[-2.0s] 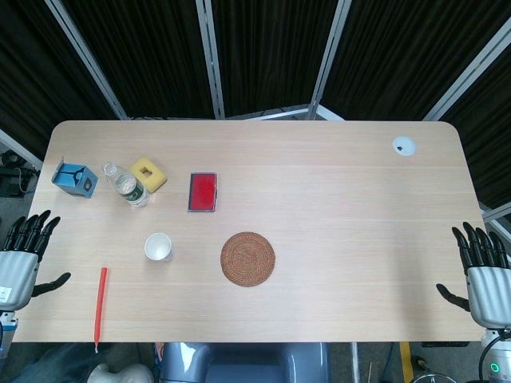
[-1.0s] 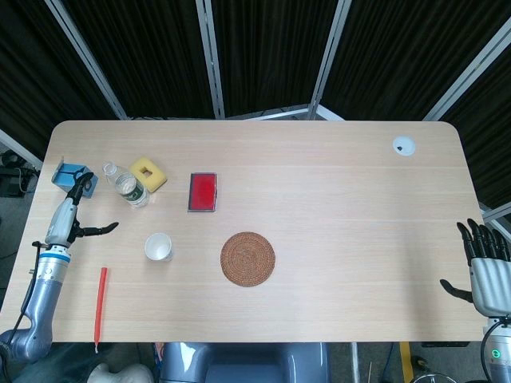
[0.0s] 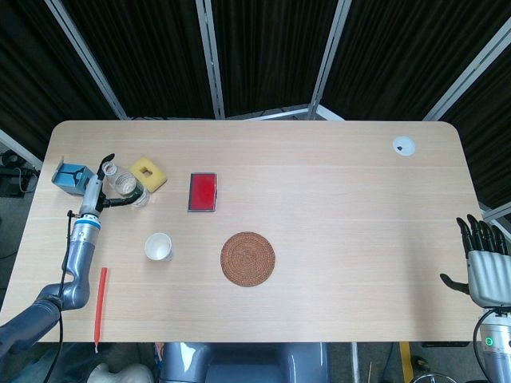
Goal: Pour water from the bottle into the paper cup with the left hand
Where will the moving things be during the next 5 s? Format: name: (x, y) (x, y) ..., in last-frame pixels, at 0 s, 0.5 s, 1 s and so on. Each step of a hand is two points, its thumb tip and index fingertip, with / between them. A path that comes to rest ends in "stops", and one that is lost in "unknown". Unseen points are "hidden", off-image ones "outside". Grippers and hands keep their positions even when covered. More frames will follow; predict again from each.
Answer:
clear plastic water bottle: (129, 186) (130, 187) (132, 189) (126, 188) (118, 196) (110, 207) (106, 217) (117, 220) (113, 217) stops
left robot hand: (139, 194)/(114, 155) (143, 192)/(127, 161) (142, 187)/(135, 173) (138, 188)/(134, 176) (134, 203)/(132, 186) (125, 219)/(128, 196) (122, 232)/(132, 205) (130, 237)/(145, 210) (127, 235)/(143, 210) stops
right robot hand: (441, 275)/(457, 219) (442, 274)/(459, 218) (442, 274)/(459, 219) (441, 276)/(458, 219) (438, 276)/(456, 220) (439, 277)/(456, 220) (443, 276)/(461, 219) (447, 276)/(467, 219) stops

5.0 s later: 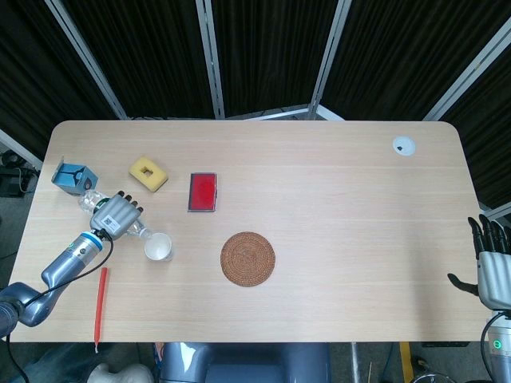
clear plastic water bottle: (111, 214) (110, 212) (111, 211) (113, 213) (119, 214) (135, 202) (150, 197) (151, 196) (150, 199) (148, 204) (147, 208)
left robot hand: (125, 233)/(142, 209) (125, 233)/(142, 209) (126, 233)/(143, 210) (128, 233)/(144, 210) (133, 230)/(145, 206) (149, 209)/(149, 193) (163, 196)/(160, 184) (163, 195)/(160, 183) (162, 199)/(160, 184) (159, 204)/(148, 162) (157, 213)/(146, 165)

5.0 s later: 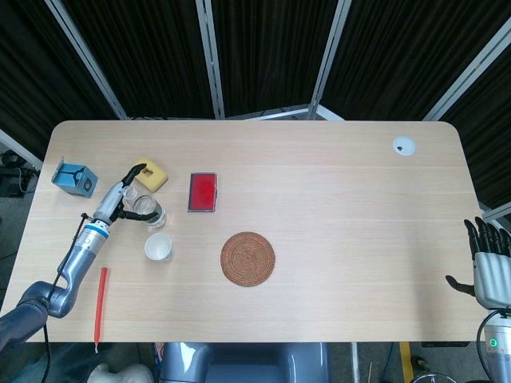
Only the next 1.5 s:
left robot hand: (157, 213)/(146, 165) (138, 225)/(130, 171) (91, 239)/(71, 182) (61, 264)/(39, 207)
right robot hand: (446, 277)/(465, 221) (441, 278)/(458, 222) (438, 279)/(455, 221) (438, 279)/(454, 221)

